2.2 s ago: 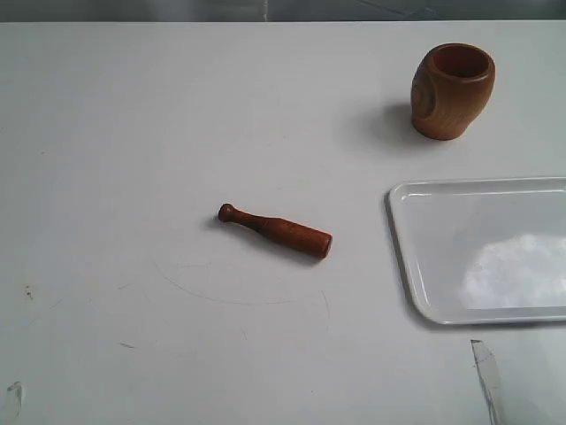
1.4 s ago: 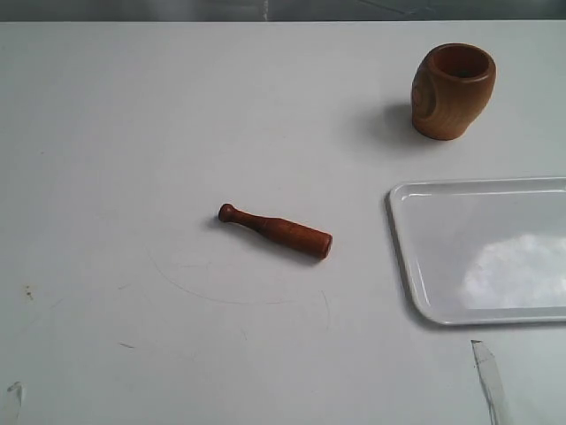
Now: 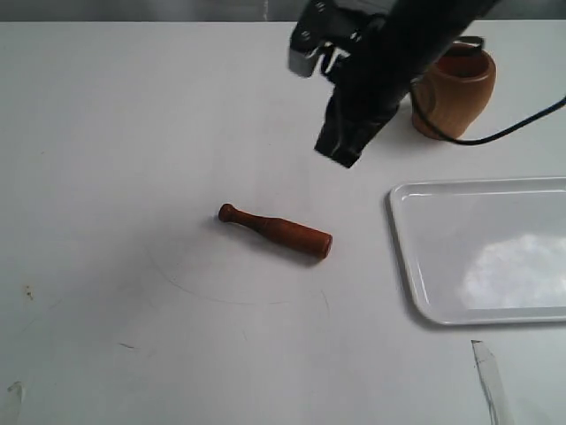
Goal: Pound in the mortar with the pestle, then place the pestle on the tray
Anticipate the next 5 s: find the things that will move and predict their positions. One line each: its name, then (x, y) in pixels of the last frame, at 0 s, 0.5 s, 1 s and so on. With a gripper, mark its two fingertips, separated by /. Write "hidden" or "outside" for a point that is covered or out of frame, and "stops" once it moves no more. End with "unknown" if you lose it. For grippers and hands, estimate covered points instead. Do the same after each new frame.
brown wooden pestle: (279, 232) (279, 232) (279, 232) (349, 157) (419, 81) (473, 22) (463, 27) hidden (486, 7) hidden hidden
robot's right gripper: (323, 150)/(326, 143) (240, 245)/(248, 204) (238, 227)/(251, 199) (229, 174)/(236, 159) outside outside outside outside outside outside outside

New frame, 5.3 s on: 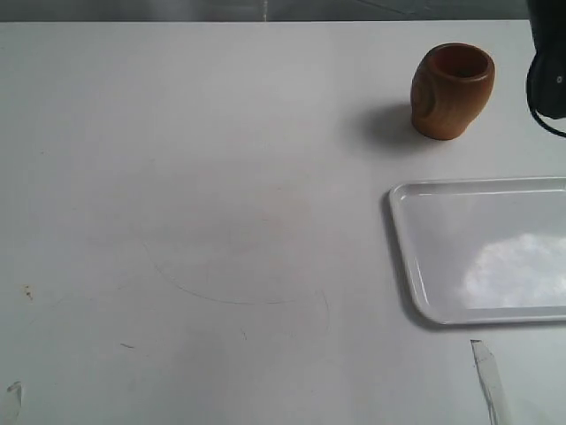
brown wooden pestle: hidden hidden hidden (548, 195) (540, 216) (526, 252) (517, 274) (520, 297) stops
robot's right gripper: outside (461, 3)/(478, 3) outside (556, 124)/outside (506, 238)/(510, 218) (543, 192)/outside outside outside outside outside (558, 210)/(558, 210)

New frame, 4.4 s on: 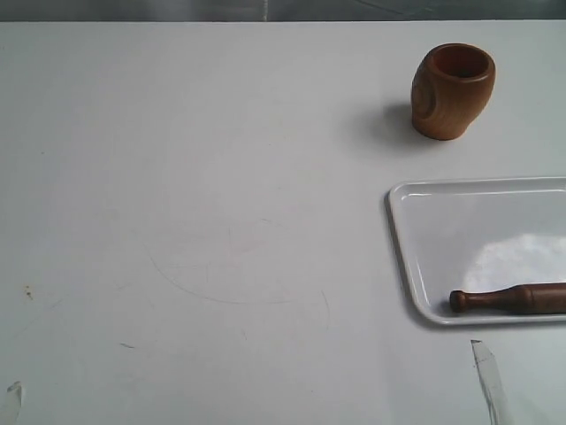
robot's right gripper: outside (561, 204)/(561, 204) (539, 238)/(539, 238) (530, 256)/(530, 256) (533, 255)/(533, 255) outside outside outside stops

